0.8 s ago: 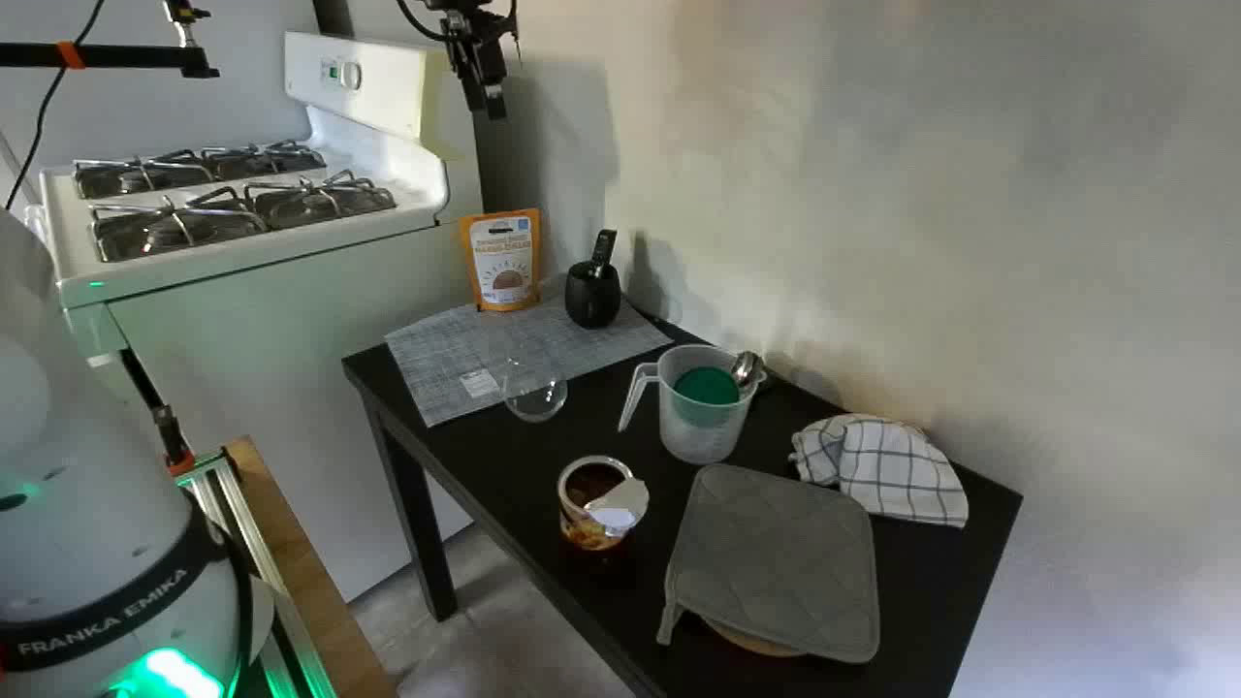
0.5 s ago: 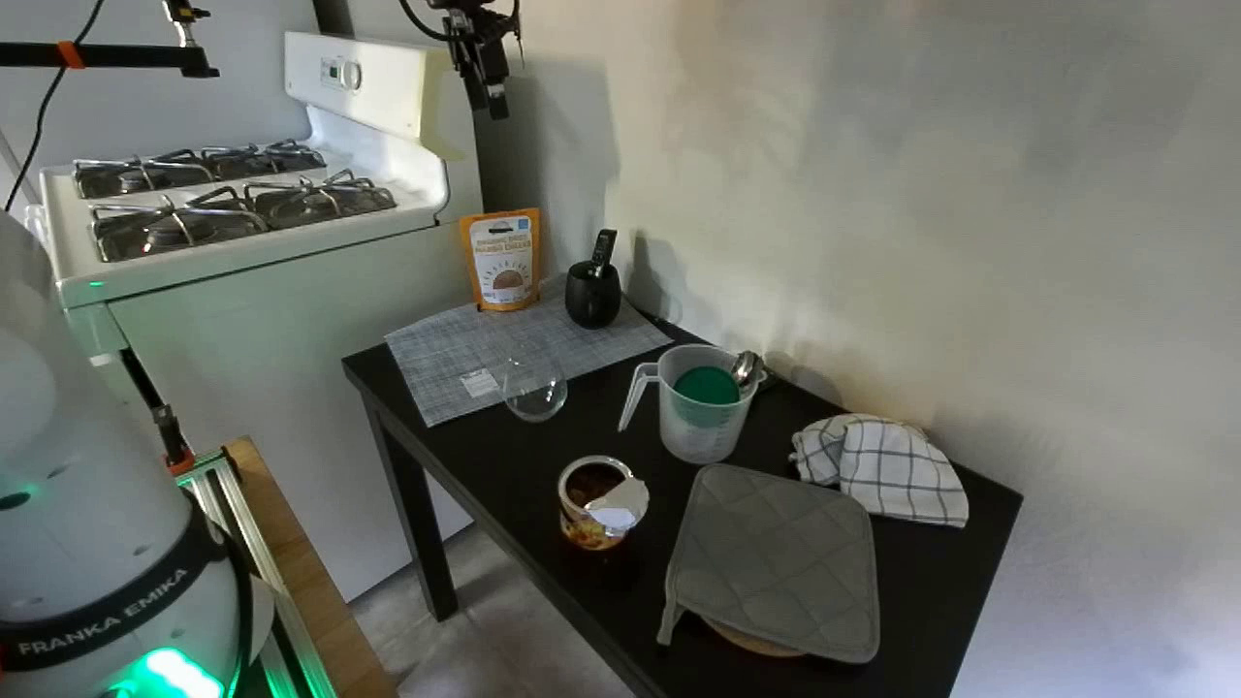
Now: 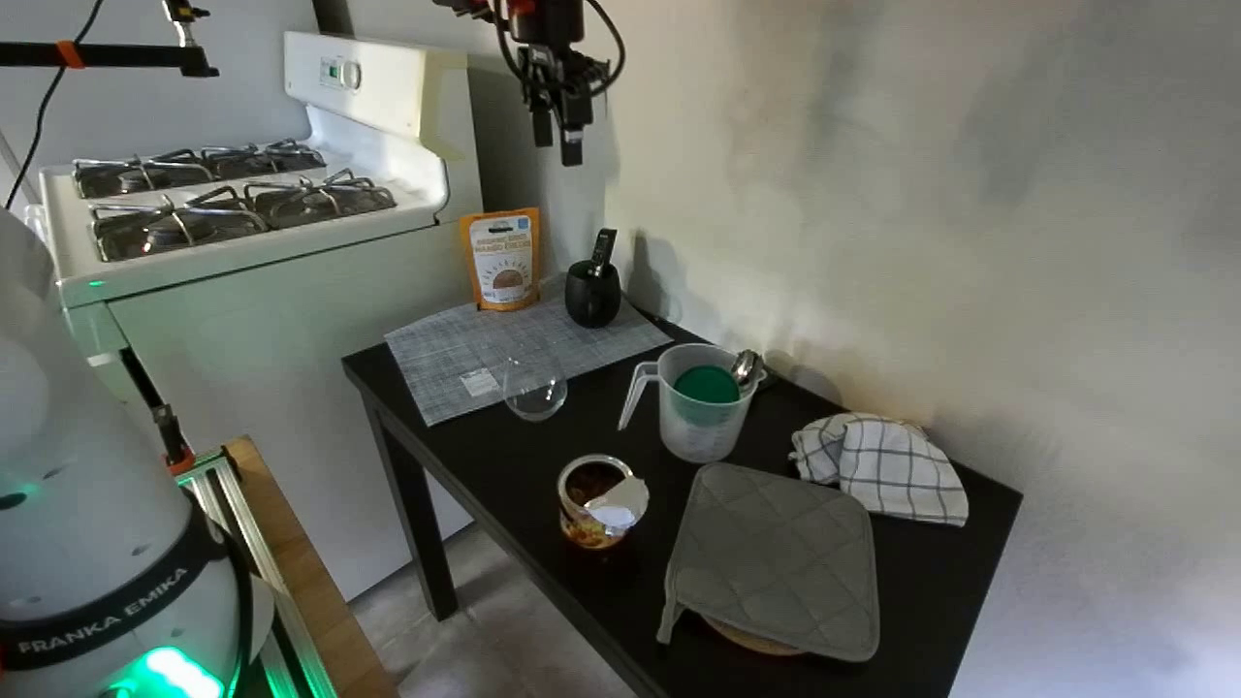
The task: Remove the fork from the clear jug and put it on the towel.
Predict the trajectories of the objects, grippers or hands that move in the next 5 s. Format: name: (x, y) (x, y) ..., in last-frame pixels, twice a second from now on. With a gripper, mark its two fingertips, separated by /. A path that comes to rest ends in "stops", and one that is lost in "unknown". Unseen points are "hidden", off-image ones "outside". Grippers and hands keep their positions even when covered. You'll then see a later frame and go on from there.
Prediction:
gripper: (576, 167)/(549, 150) (636, 229)/(587, 196) (633, 227)/(584, 194) (679, 270)/(612, 226) (762, 301)/(687, 260) (781, 298)/(705, 259) (808, 316)/(730, 291) (798, 355)/(738, 345) (781, 365)/(751, 362) (770, 367)/(751, 365) (764, 371)/(755, 370)

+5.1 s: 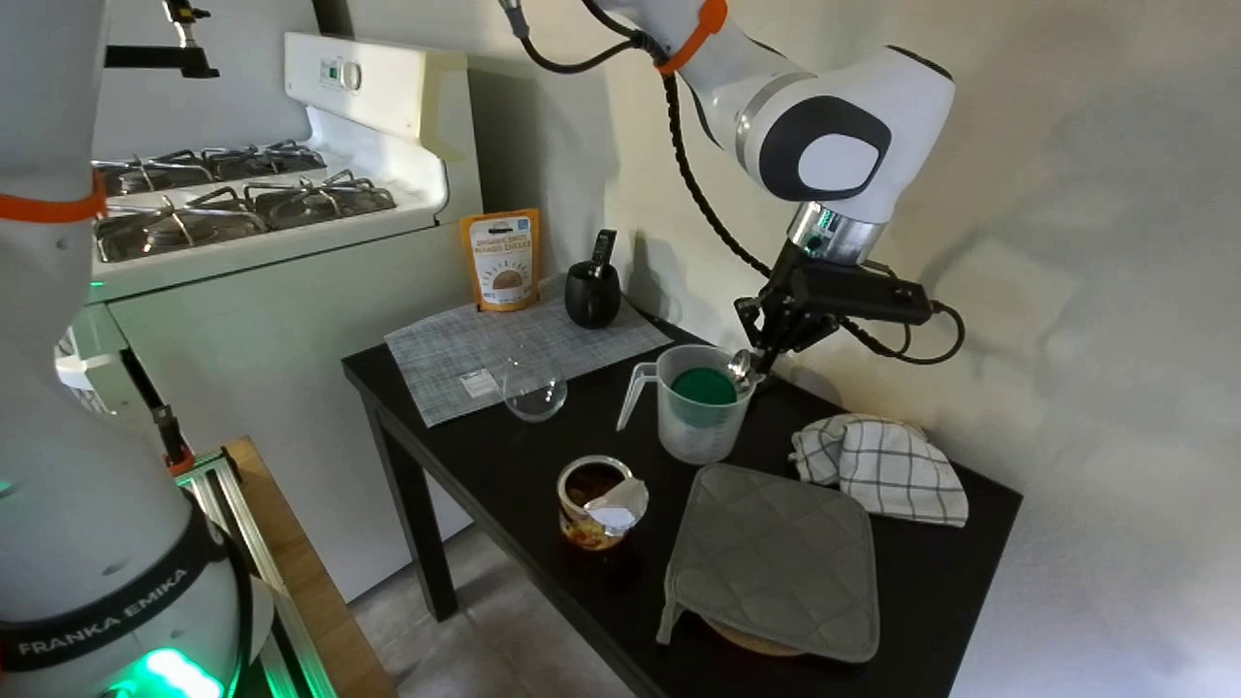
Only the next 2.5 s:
silver metal fork: (725, 407) (747, 387) (760, 392) (773, 399) (785, 405) (738, 491)
gripper: (761, 371)/(759, 371) (789, 347)/(788, 347) (819, 297)/(817, 297) (865, 260)/(863, 260) (848, 344)/(846, 344) (805, 442)/(803, 441)

